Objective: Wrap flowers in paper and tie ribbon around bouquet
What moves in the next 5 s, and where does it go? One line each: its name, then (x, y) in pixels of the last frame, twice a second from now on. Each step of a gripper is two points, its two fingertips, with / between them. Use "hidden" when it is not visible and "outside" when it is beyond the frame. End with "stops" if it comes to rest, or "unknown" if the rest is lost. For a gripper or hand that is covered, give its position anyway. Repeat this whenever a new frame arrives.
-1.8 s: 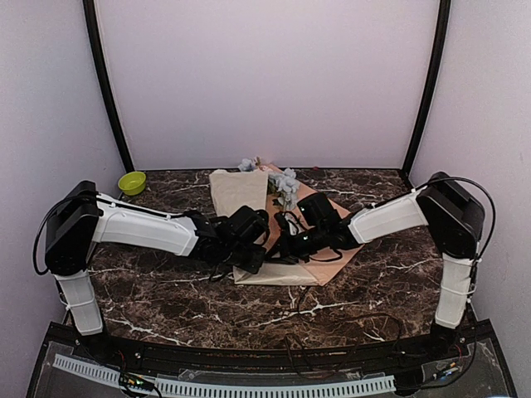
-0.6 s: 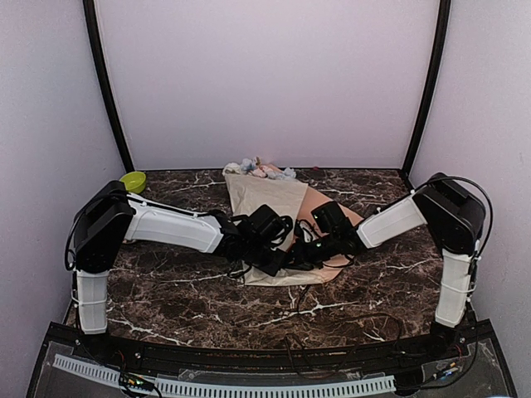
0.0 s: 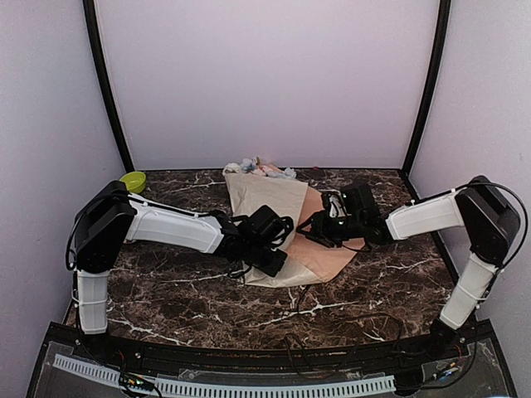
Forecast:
robot's left gripper: (278, 264)/(279, 264) (278, 264)/(279, 264) (293, 256)/(299, 263) (296, 271)/(299, 276) (298, 274)/(301, 278) (304, 259)/(310, 270) (270, 249)/(274, 253) (262, 280)/(265, 285) (270, 295)/(272, 301) (268, 268)/(269, 269) (269, 273)/(272, 279)
robot's right gripper: (296, 230)/(305, 236) (284, 237)/(286, 238) (285, 237)/(285, 237) (286, 238)/(286, 239) (300, 236)/(300, 236) (297, 244)/(297, 244) (295, 246)/(295, 246) (294, 248)/(294, 248) (291, 249)/(291, 250) (288, 250)/(289, 250) (292, 239)/(300, 241)

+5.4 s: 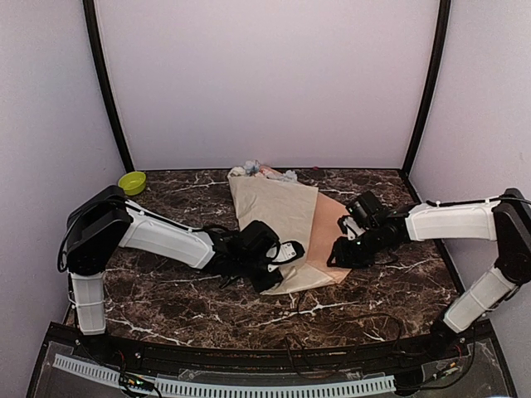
robot's left gripper: (277, 271)/(282, 281) (288, 269)/(293, 282) (295, 269)/(300, 282) (299, 267)/(304, 281) (302, 266)/(307, 281) (304, 269)/(309, 283) (304, 269)/(309, 283) (304, 269)/(309, 283) (304, 269)/(309, 282) (308, 262)/(314, 277) (311, 264)/(316, 278)
robot's right gripper: (328, 264)/(341, 265) (340, 286)/(354, 292) (335, 279)/(349, 286) (340, 275)/(349, 280) (345, 271)/(345, 272) (329, 256)/(332, 256) (333, 271)/(347, 274) (332, 257)/(339, 258) (333, 272)/(336, 272) (336, 277)/(338, 277) (334, 261)/(339, 262)

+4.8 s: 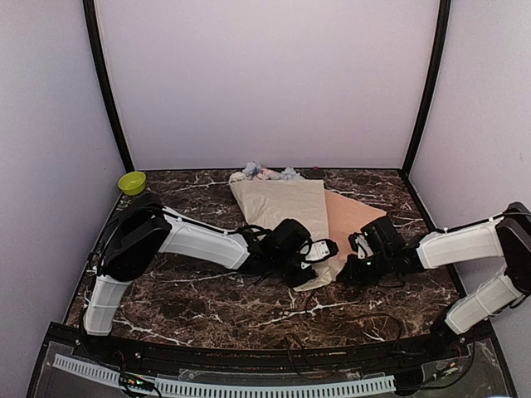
beige and peach wrapping paper: (304, 230) (303, 230) (303, 230) (305, 230) (306, 230) (306, 231) (307, 231) (307, 230) (303, 226) (295, 222) (288, 225)
robot's right gripper: (337, 278)/(339, 279) (325, 257)/(332, 261) (324, 266)/(325, 266) (328, 269)/(328, 269) (328, 269)/(328, 270) (354, 238)/(365, 244) (378, 238)/(388, 253) (365, 233)/(371, 243) (355, 214)/(355, 214) (324, 211)/(325, 211) (294, 224)/(294, 224)

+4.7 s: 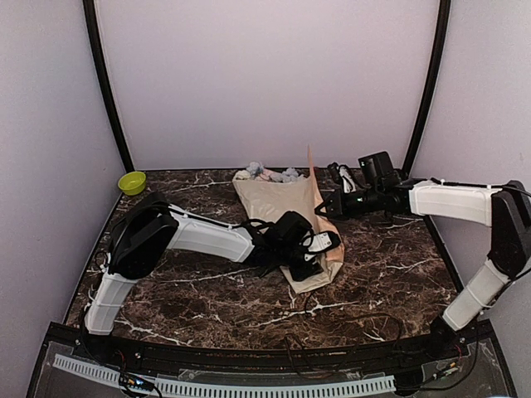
beige and peach wrapping paper: (292, 222) (286, 226) (284, 229) (282, 230) (281, 230) (275, 229) (275, 229) (275, 229) (275, 229) (273, 228) (270, 227)
pastel artificial flowers: (277, 203) (276, 203) (276, 204) (275, 205) (275, 203) (267, 204) stops
robot's left gripper: (315, 259)/(321, 274) (314, 257)/(321, 274) (298, 263)/(303, 284) (248, 234)/(257, 236) (256, 243)/(264, 244) (258, 243)/(266, 244) (238, 239)/(253, 239) (238, 223)/(258, 223) (241, 226)/(251, 226) (242, 233)/(243, 233) (243, 231)/(243, 231)
robot's right gripper: (316, 211)/(316, 211) (290, 233)/(290, 233) (286, 248)/(286, 248) (285, 249)/(285, 249) (280, 233)/(280, 233) (260, 249)/(260, 249) (264, 256)/(264, 256) (264, 255)/(264, 255) (263, 254)/(264, 254) (259, 253)/(268, 250) (289, 265)/(293, 264)

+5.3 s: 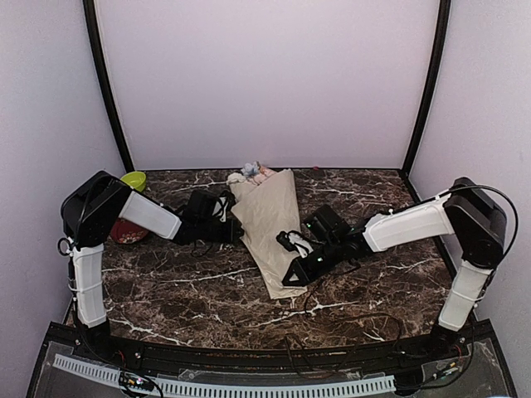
robot's right gripper: (284, 284)/(284, 284) (294, 297)/(295, 296) (283, 285)/(283, 285) (289, 287)/(290, 286) (272, 288)/(273, 287) (279, 290)/(282, 288) (298, 280)/(313, 281) (300, 289)/(301, 289) (300, 279)/(310, 280) (279, 258)/(284, 258) (305, 260)/(311, 260)

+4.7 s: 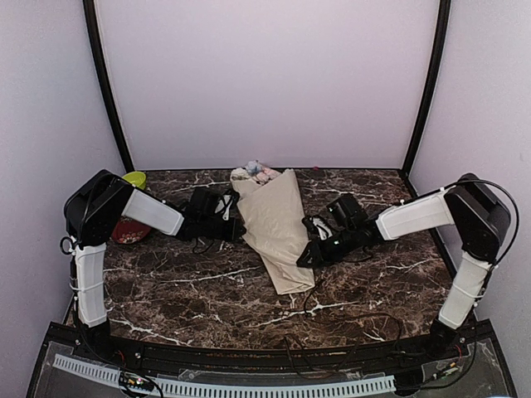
thin dark brown ribbon: (339, 333) (339, 333) (339, 333) (339, 333) (339, 333) (339, 333) (339, 333) (339, 333) (361, 301) (416, 221) (413, 213)
robot's left gripper: (243, 231)/(243, 231) (243, 231)/(243, 231) (234, 219)/(242, 220) (220, 201)/(231, 204) (254, 237)/(264, 241) (260, 250)/(269, 254) stops
robot's right gripper: (298, 264)/(303, 264) (281, 255)/(286, 254) (276, 283)/(280, 281) (274, 283)/(278, 281) (273, 283)/(277, 282) (273, 282)/(277, 281) (294, 284)/(305, 279) (309, 319)/(315, 314) (380, 183)/(380, 183) (481, 12)/(481, 12) (373, 128)/(373, 128)

